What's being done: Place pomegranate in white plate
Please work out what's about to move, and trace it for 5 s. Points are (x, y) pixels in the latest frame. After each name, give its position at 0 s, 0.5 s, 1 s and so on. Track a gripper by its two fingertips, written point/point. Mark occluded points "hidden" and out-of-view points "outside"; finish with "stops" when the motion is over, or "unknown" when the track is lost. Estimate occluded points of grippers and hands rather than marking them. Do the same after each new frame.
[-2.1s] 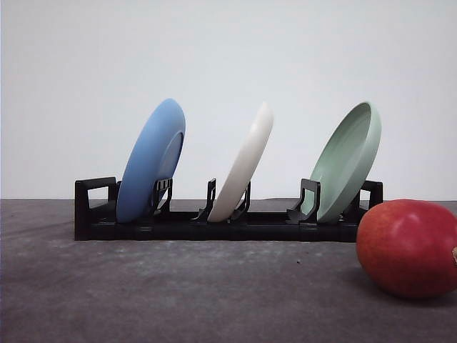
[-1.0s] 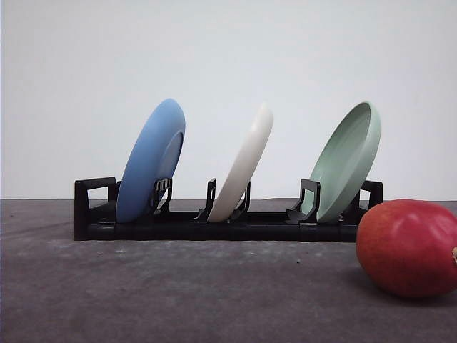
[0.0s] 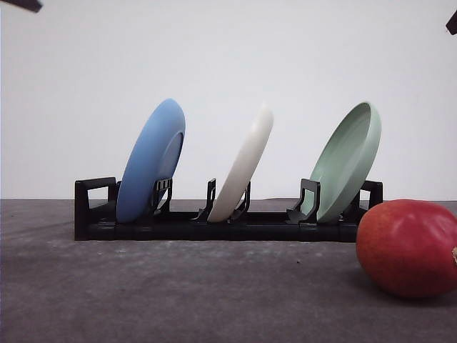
white plate: (242, 163) (242, 163) (242, 163) (242, 163) (242, 163) (240, 163) (235, 159) (219, 120) (199, 72) (185, 58) (177, 90)
robot's left gripper: (47, 4)/outside (166, 21)/(183, 7) (231, 89)/(252, 84) (250, 141)/(271, 141) (258, 154)/(274, 155) (267, 153)/(267, 153) (265, 138)/(266, 138) (257, 76)/(257, 76) outside outside outside

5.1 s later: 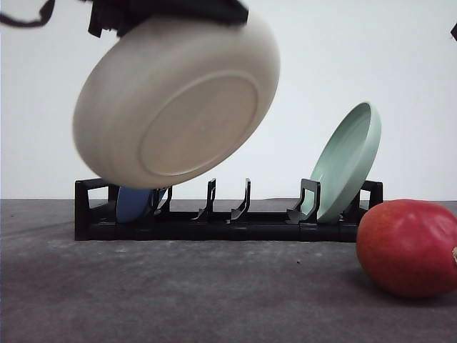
white plate: (176, 99) (188, 179) (202, 235) (203, 257) (204, 268) stops
robot's left gripper: (244, 18)/(245, 17) (274, 141)/(275, 141) (297, 231)/(298, 232) (300, 262)/(303, 266) (283, 258)/(311, 283) (204, 122)/(226, 110) (72, 97)/(93, 86) outside/(5, 94) stops
robot's right gripper: (454, 29)/outside (454, 29)/outside (454, 29)/outside (454, 29)/outside (454, 29)/outside (454, 29)/outside (454, 29)/outside (453, 42)/outside (415, 120)/outside (367, 206)/(428, 227) (356, 243)/(412, 259)

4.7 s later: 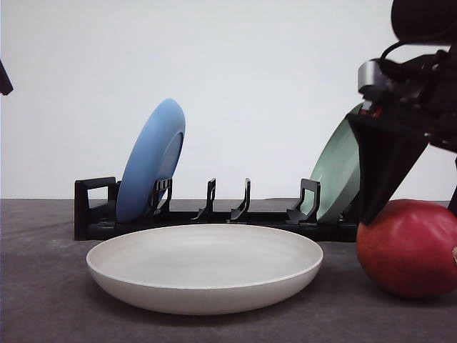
red pomegranate: (410, 249) (409, 249) (373, 175) (255, 183) (209, 230) stops
robot's left gripper: outside/(4, 94) outside/(4, 94) outside/(4, 94) outside/(4, 94) outside/(4, 94) outside/(4, 94) outside/(4, 94) outside/(4, 94) outside outside (3, 87)/(4, 87)
robot's right gripper: (362, 228)/(423, 247) (363, 246)/(413, 260) (330, 173)/(374, 186) (215, 175)/(255, 186) (167, 224)/(210, 229) (160, 224)/(213, 230) (203, 139)/(247, 157) (328, 116)/(368, 133) (394, 121)/(406, 125) (399, 122)/(402, 123) (399, 122)/(402, 123)

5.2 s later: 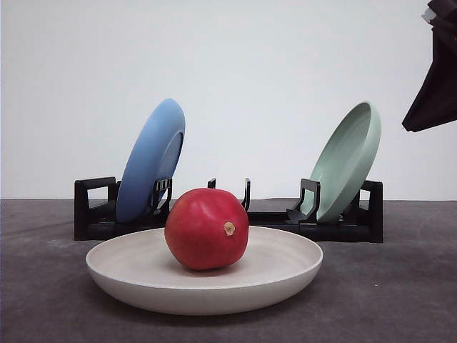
robot's right gripper: (399, 122)/(402, 123) (399, 122)/(402, 123) (399, 122)/(402, 123) (399, 122)/(402, 123) (400, 122)/(402, 122) outside outside outside outside stops

